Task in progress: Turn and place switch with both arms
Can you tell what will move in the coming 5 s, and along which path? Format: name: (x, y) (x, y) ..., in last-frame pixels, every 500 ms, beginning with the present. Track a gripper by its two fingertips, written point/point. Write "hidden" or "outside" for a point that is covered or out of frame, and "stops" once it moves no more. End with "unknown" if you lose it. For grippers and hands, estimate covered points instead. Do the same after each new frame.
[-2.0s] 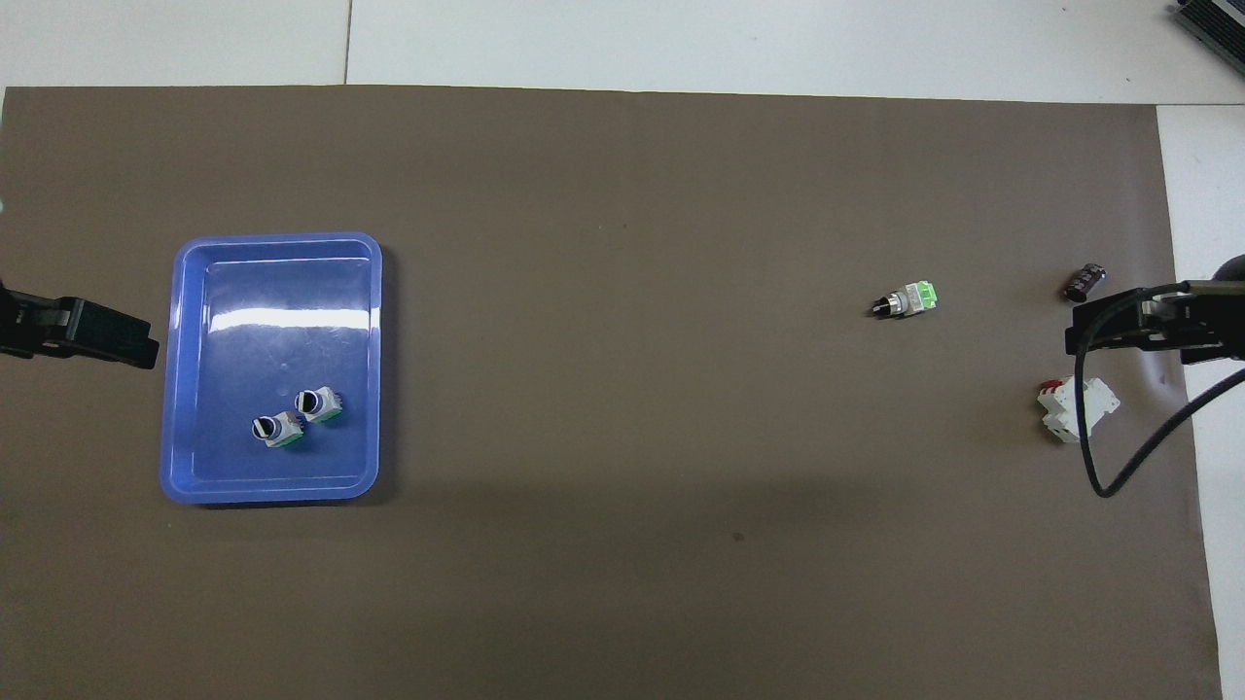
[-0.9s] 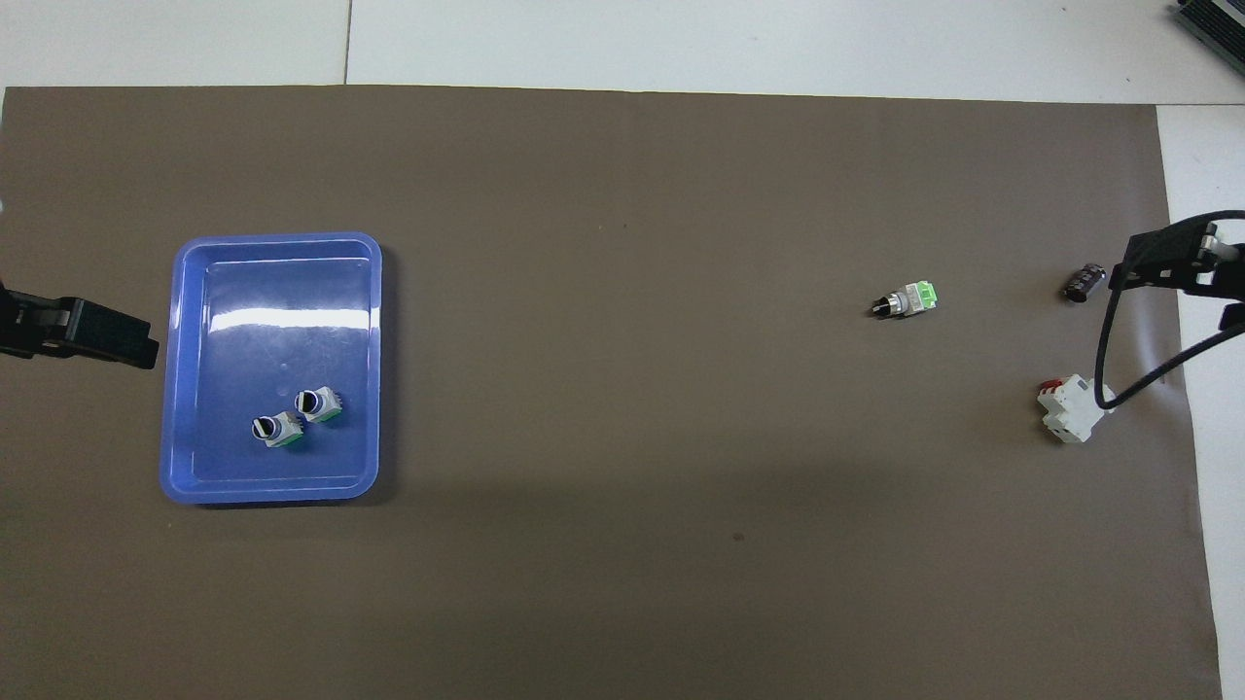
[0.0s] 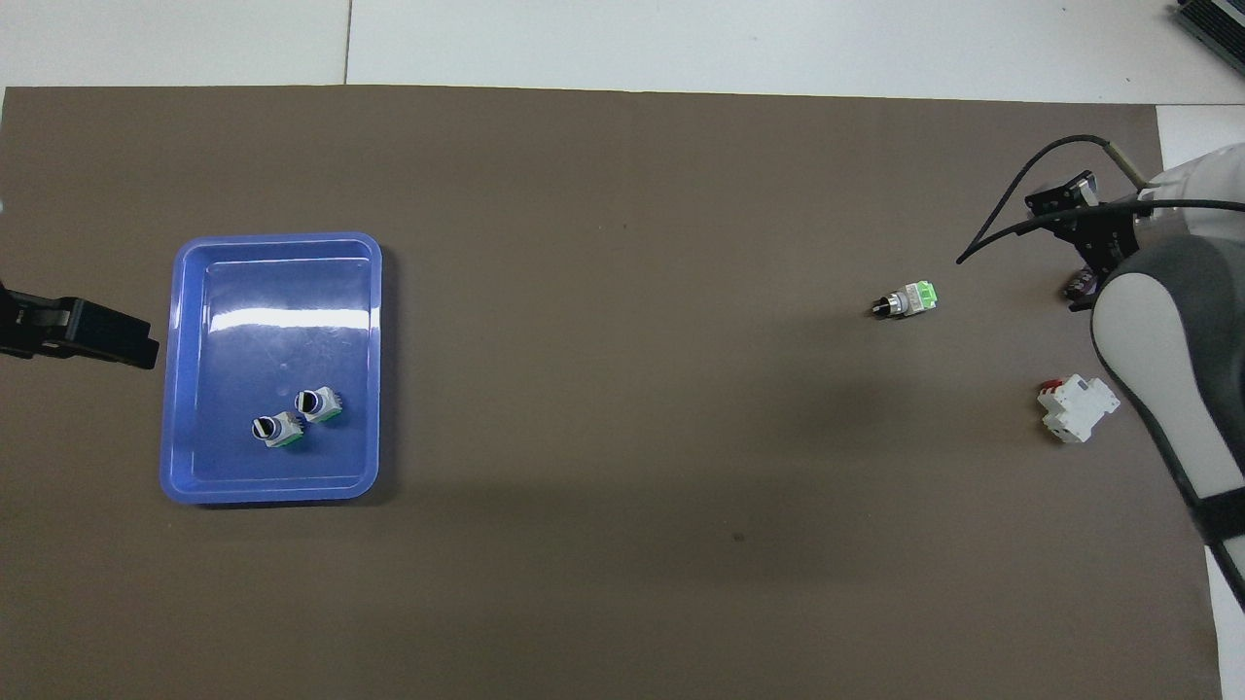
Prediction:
white and green rotary switch with black knob: (906, 299) (906, 299) (906, 299) (908, 305) (913, 308) (883, 288) (787, 287) (646, 340) (539, 346) (480, 363) (471, 377)
robot's left gripper: (143, 354)/(28, 345) (143, 354)/(28, 345) (143, 354)/(28, 345) (143, 354)/(28, 345) (143, 354)/(28, 345) (143, 354)/(29, 345) (151, 355)/(36, 345) (223, 355)/(123, 355) (320, 354)/(227, 383) (405, 343)/(321, 416) (409, 261)/(363, 359)
robot's right gripper: (1080, 300)/(1030, 232) (1019, 307)/(989, 240) (967, 323)/(942, 260) (935, 341)/(909, 281) (934, 330)/(924, 304) (881, 311)/(872, 281) (805, 292)/(798, 254) (654, 368)/(646, 325) (544, 375)/(543, 328) (484, 392)/(492, 346) (479, 405)/(486, 358)

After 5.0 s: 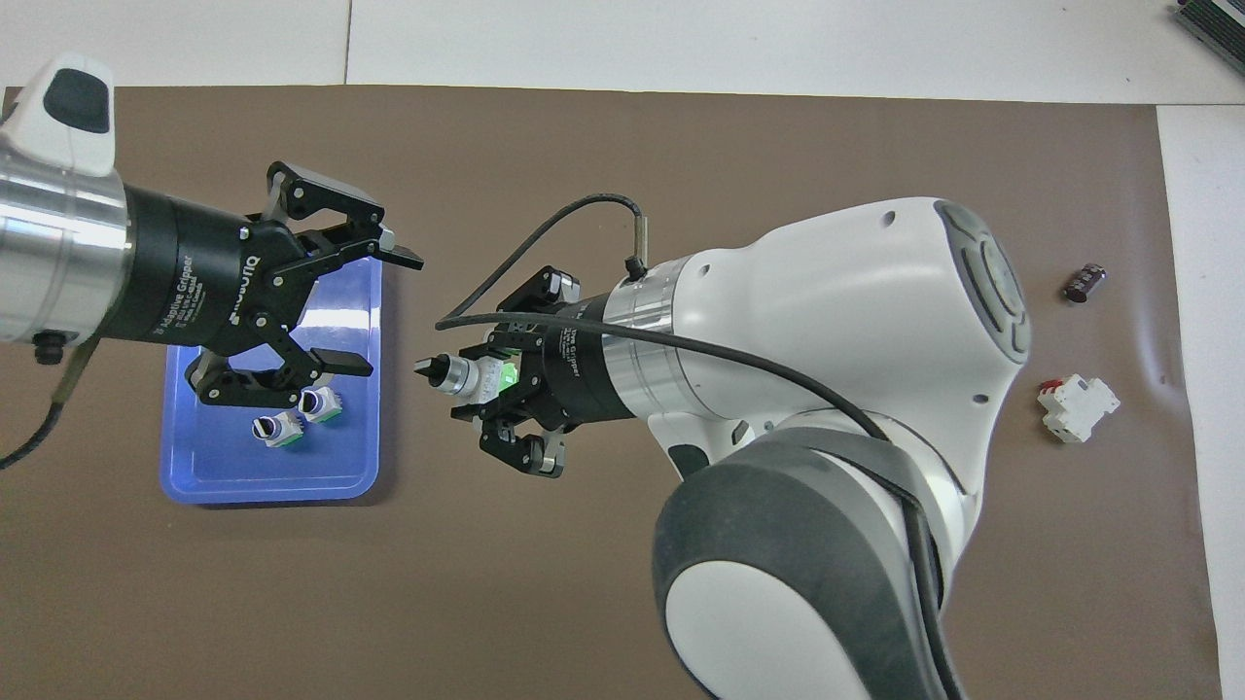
white and green rotary switch with black knob: (471, 377) (471, 379) (471, 379) (471, 383) (471, 385) (471, 385) (469, 385) (462, 385) (455, 388) (377, 375) (313, 349)
robot's left gripper: (409, 262)/(364, 359) (429, 311)/(390, 396) (435, 334)/(414, 390) (437, 360)/(427, 394) (432, 370)/(429, 383) (434, 371)/(427, 382) (431, 375)/(422, 378) (423, 381)/(415, 377) (416, 385)/(409, 379) (355, 373)/(347, 368) (285, 336)/(276, 331)
robot's right gripper: (479, 405)/(486, 359) (480, 408)/(486, 362) (480, 408)/(486, 362) (480, 409)/(486, 363) (479, 414)/(485, 367) (479, 413)/(485, 367) (477, 411)/(484, 365) (472, 413)/(479, 367) (468, 416)/(474, 369) (491, 420)/(498, 353) (578, 423)/(559, 309)

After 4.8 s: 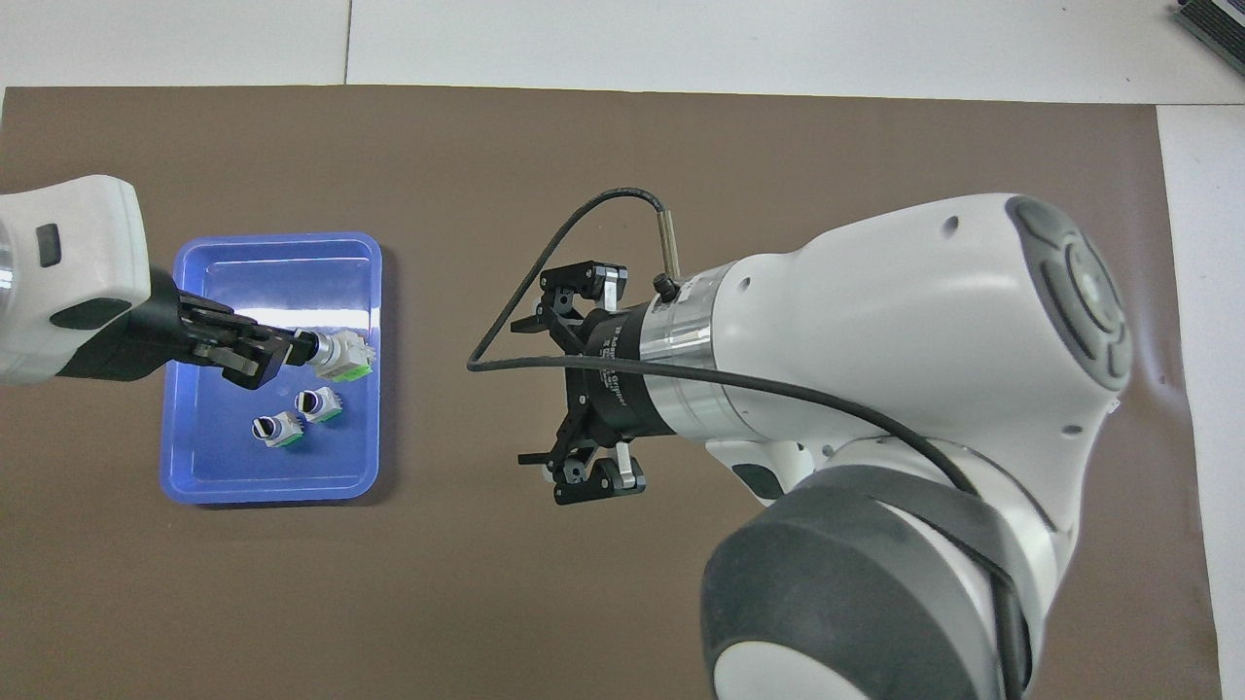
white and green rotary switch with black knob: (333, 354) (291, 342) (269, 359) (279, 380) stops
robot's left gripper: (300, 349)/(292, 345) (264, 340)/(256, 335) (247, 358)/(239, 354) (262, 382)/(256, 377) (275, 391)/(232, 359) (236, 398)/(161, 360) (203, 378)/(108, 364) (144, 310)/(35, 295) (127, 304)/(17, 290) (109, 312)/outside (98, 326)/outside
robot's right gripper: (539, 443)/(534, 332) (658, 373)/(620, 269) (805, 295)/(754, 206) (930, 289)/(859, 228) (1070, 288)/(977, 256) (1184, 297)/(1083, 281) (1182, 314)/(1075, 301) (1172, 321)/(1061, 313) (1198, 327)/(1090, 312) (1189, 325)/(1082, 311) (1187, 323)/(1080, 309)

